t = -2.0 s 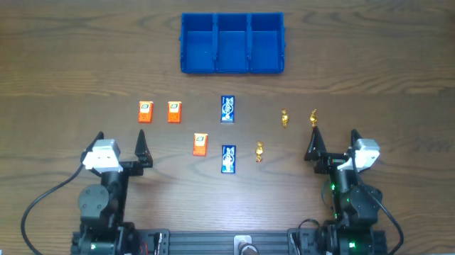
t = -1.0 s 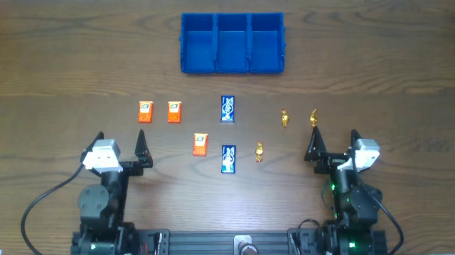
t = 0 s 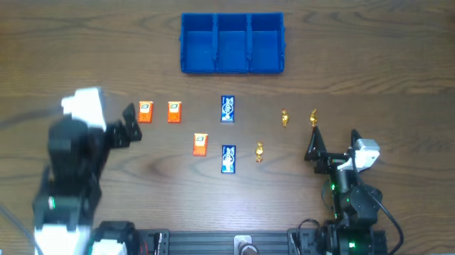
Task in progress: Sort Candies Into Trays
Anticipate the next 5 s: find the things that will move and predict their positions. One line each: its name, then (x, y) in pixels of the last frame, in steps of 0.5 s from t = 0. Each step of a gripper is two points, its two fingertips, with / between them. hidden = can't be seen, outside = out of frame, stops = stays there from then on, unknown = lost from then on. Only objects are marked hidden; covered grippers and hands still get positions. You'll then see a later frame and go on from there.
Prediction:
orange Tic Tac box: (146, 112) hidden hidden hidden hidden hidden hidden (200, 54) stops
robot's left gripper: (95, 103)/(137, 102) (131, 102)/(162, 103) (134, 108)/(162, 110) (137, 106)/(161, 108) (144, 107)/(154, 107) (161, 9)/(175, 10) (194, 30)/(205, 30) (183, 23)/(213, 25) (164, 100)/(193, 101) (163, 109)/(190, 109) (167, 110)/(187, 110)

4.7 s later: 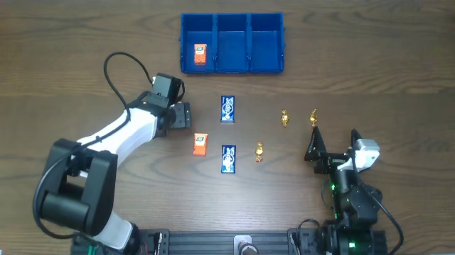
robot's left gripper: (165, 110)/(189, 110) (168, 109)/(188, 109) (176, 108)/(186, 108) (193, 8)/(206, 10) (197, 25)/(209, 26) (190, 16)/(220, 18) (194, 126)/(221, 128) (195, 140)/(218, 141) (203, 141)/(212, 142) (189, 27)/(202, 26) (194, 31)/(205, 30)

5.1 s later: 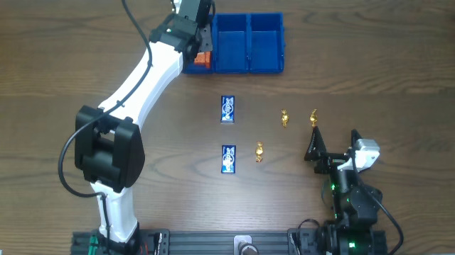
robot's left gripper: (194, 30)/(205, 29) (196, 29)/(207, 29) (170, 22)/(197, 21) (54, 89)/(108, 86) (96, 124)/(136, 124) (102, 128)/(141, 128) stops
robot's right gripper: (318, 126)/(353, 129) (318, 126)/(353, 129) (318, 126)/(353, 129) (318, 126)/(353, 129) (318, 126)/(353, 129) (318, 126)/(353, 129) (310, 126)/(345, 123) (253, 131)/(286, 121) (212, 165)/(246, 158) (213, 161)/(245, 159) (217, 157)/(239, 157)

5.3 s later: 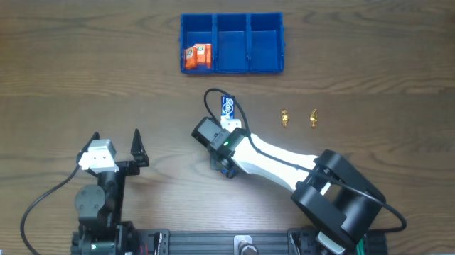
blue Eclipse gum pack: (228, 159) hidden hidden hidden (234, 53) (234, 53) hidden hidden hidden hidden hidden
robot's right gripper: (222, 156)/(232, 156) (222, 95)/(234, 95) (234, 20)/(245, 20) (228, 31)/(238, 31) (214, 47)/(250, 43) (213, 113)/(244, 111) (221, 111)/(236, 111) (226, 106)/(235, 106) (234, 5)/(246, 5) (229, 27)/(239, 27) (216, 33)/(249, 32)

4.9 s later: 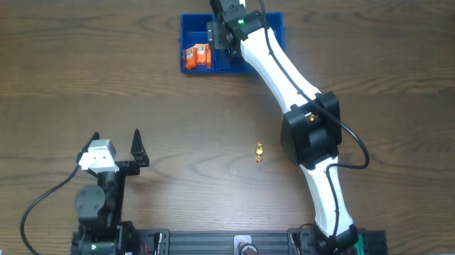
gold-wrapped candy: (259, 152) (259, 152) (259, 152) hidden hidden hidden hidden (268, 48) stops
robot's right gripper: (217, 31)/(248, 30) (228, 47)/(270, 44) (248, 146)/(281, 146) (247, 148)/(268, 148) (254, 147)/(260, 147) (274, 38)/(280, 39) (268, 33)/(273, 34) (258, 36)/(284, 36) (278, 109)/(305, 111) (271, 111)/(296, 113) (278, 114)/(291, 115)

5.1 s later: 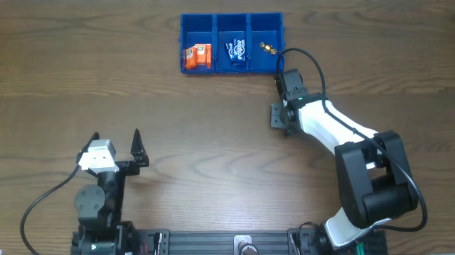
robot's right gripper: (279, 114)/(290, 115) (283, 104)/(288, 104) (268, 26)/(274, 26) (260, 35)/(282, 36) (309, 94)/(334, 97) (305, 113)/(327, 117) (307, 114)/(323, 118) (309, 114)/(321, 116) (311, 113)/(321, 115) (311, 114)/(315, 115) (276, 19)/(283, 19)

